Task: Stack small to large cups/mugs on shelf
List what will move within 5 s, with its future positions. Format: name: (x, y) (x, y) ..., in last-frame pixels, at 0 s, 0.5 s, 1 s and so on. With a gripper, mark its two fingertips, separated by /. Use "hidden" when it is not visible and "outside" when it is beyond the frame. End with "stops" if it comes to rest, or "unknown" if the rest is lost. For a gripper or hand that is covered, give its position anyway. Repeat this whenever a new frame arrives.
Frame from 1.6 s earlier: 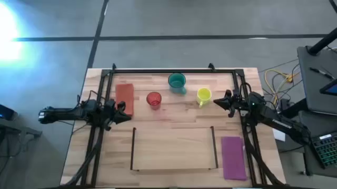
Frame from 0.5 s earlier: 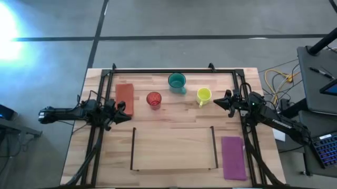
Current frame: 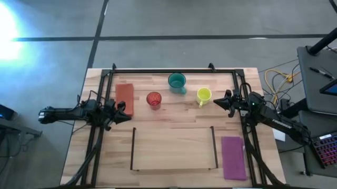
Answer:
robot's right gripper: (213, 101)/(213, 101) (213, 101)/(213, 101) (214, 98)/(214, 98) (226, 81)/(226, 81) (233, 74)/(233, 74) (219, 77)/(222, 76) (209, 91)/(214, 90) (207, 94)/(212, 92) (208, 96)/(210, 95) (212, 94)/(212, 94) (212, 88)/(212, 88)

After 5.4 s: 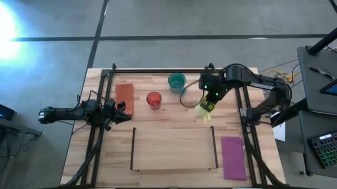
yellow mug: (205, 109) (204, 132) (204, 144) (205, 148) (202, 149) (202, 149) (202, 149) (203, 148) (203, 148) (204, 149) (202, 151)
robot's right gripper: (209, 101)/(209, 101) (211, 123)/(211, 123) (209, 136)/(209, 136) (210, 138)/(210, 138) (206, 140)/(206, 140) (206, 140)/(206, 140) (205, 140)/(207, 137) (205, 140)/(208, 136) (205, 137)/(206, 134) (206, 138)/(206, 138) (203, 141)/(203, 141)

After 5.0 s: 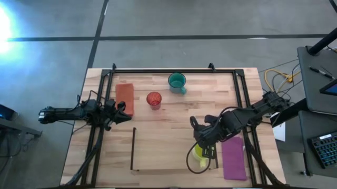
teal mug: (177, 83) (177, 83) (177, 83) (177, 83) (177, 83) (177, 83) (177, 83) (177, 83) (178, 84) (178, 93) (174, 123)
robot's right gripper: (203, 141)/(203, 141) (203, 140)/(203, 139) (203, 141)/(203, 138) (198, 127)/(199, 124) (191, 89)/(194, 86) (181, 79)/(186, 77) (182, 81)/(187, 79) (183, 82)/(187, 81) (184, 81)/(184, 81) (186, 86)/(186, 86) (182, 117)/(183, 117)

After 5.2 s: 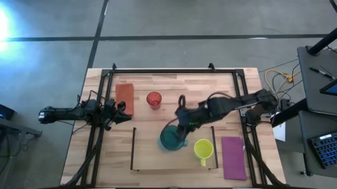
teal mug: (172, 139) (173, 144) (174, 145) (172, 145) (172, 145) (172, 146) stops
robot's right gripper: (177, 130)/(177, 130) (177, 136)/(177, 136) (177, 137)/(179, 135) (180, 136)/(181, 133) (189, 128)/(189, 128) (189, 140)/(189, 140) (184, 147)/(184, 147) (182, 136)/(182, 135) (175, 136)/(175, 134) (173, 139)/(172, 133) (170, 136)/(170, 135)

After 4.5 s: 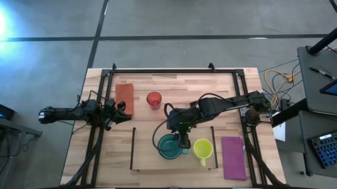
robot's left gripper: (130, 118)/(130, 118) (130, 118)/(130, 118) (130, 118)/(130, 118) (130, 118)/(130, 118) (130, 118)/(130, 118) (130, 118)/(130, 118) (130, 118)/(130, 118) (131, 115)/(131, 115) (116, 91)/(116, 91) (126, 110)/(126, 110) (153, 138)/(153, 138)
robot's right gripper: (173, 139)/(172, 133) (170, 136)/(170, 135) (169, 135)/(170, 134) (172, 128)/(172, 128) (177, 133)/(177, 133) (178, 136)/(178, 136) (176, 139)/(179, 137) (177, 133)/(180, 130) (179, 131)/(182, 128) (183, 126)/(185, 123) (186, 119)/(189, 117)

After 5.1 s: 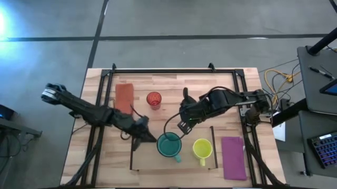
robot's left gripper: (157, 141)/(157, 141) (160, 147)/(160, 147) (162, 144)/(162, 144) (165, 143)/(165, 143) (157, 149)/(157, 149) (160, 160)/(160, 160) (169, 166)/(169, 166) (168, 162)/(168, 162) (160, 152)/(160, 152) (153, 115)/(153, 116) (144, 94)/(148, 96)
robot's right gripper: (187, 120)/(189, 118) (180, 128)/(182, 126) (182, 137)/(183, 135) (183, 141)/(184, 139) (185, 135)/(187, 133) (183, 125)/(184, 123) (185, 127)/(186, 125) (185, 131)/(186, 128) (185, 128)/(186, 125) (185, 117)/(188, 111) (184, 109)/(188, 103)

